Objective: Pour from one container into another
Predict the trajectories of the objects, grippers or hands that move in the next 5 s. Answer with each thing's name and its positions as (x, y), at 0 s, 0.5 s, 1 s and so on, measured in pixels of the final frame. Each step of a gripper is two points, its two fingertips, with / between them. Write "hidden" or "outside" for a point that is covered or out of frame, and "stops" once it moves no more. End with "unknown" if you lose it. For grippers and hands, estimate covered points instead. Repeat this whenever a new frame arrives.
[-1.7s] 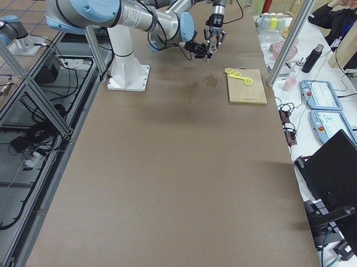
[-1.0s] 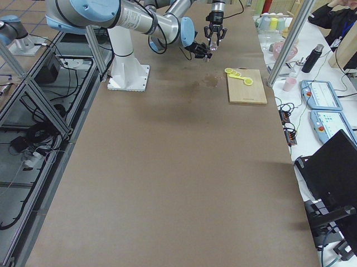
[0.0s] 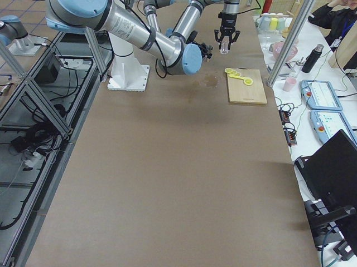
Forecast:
small clear glass: (224, 48) (219, 60) (213, 71) (208, 81) hidden hidden hidden hidden hidden hidden hidden
metal jigger: (208, 55) hidden hidden hidden hidden (209, 29) (208, 27) (205, 22) (203, 18) (197, 16) (192, 16)
robot's left gripper: (214, 55)/(213, 57) (214, 55)/(213, 57) (214, 54)/(213, 56) (213, 47)/(211, 49) (212, 41)/(210, 43) (214, 33)/(213, 35) (213, 27)/(212, 29) (208, 20)/(207, 22) (208, 20)/(207, 22) (198, 20)/(198, 21) (197, 17)/(196, 18)
robot's right gripper: (220, 50)/(228, 51) (217, 62)/(226, 62) (211, 73)/(219, 73) (203, 84)/(211, 84) (192, 103)/(201, 103) (190, 123)/(198, 122) (191, 132)/(199, 131) (193, 136)/(201, 135) (193, 137)/(201, 136) stops

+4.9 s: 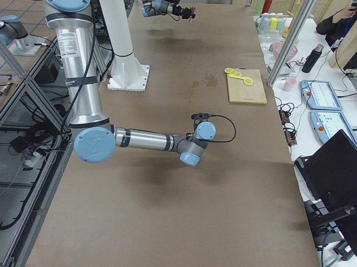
metal jigger: (192, 15) (192, 20) (191, 24) (191, 28) stops
robot's left gripper: (197, 17)/(196, 18) (196, 20)/(196, 21) (196, 26)/(196, 27) (196, 28)/(196, 30) (196, 29)/(196, 30) (195, 27)/(195, 31) (194, 19)/(195, 25) (194, 15)/(195, 19) (193, 12)/(193, 19) (191, 17)/(190, 26) (202, 10)/(198, 20)
robot's right gripper: (194, 137)/(203, 136) (193, 136)/(207, 135) (195, 131)/(210, 130) (196, 128)/(211, 128) (197, 125)/(212, 125) (202, 120)/(217, 121) (222, 118)/(238, 123) (238, 124)/(252, 135) (242, 139)/(252, 155) (234, 154)/(238, 172) (229, 159)/(231, 177)

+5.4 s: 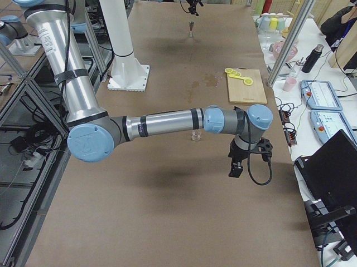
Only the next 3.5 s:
robot's left gripper: (204, 7)/(200, 16) (205, 0)/(201, 7) outside outside outside outside outside outside
robot's right gripper: (230, 158)/(231, 176) (228, 154)/(226, 172) (211, 155)/(206, 173) (205, 165)/(201, 183) stops

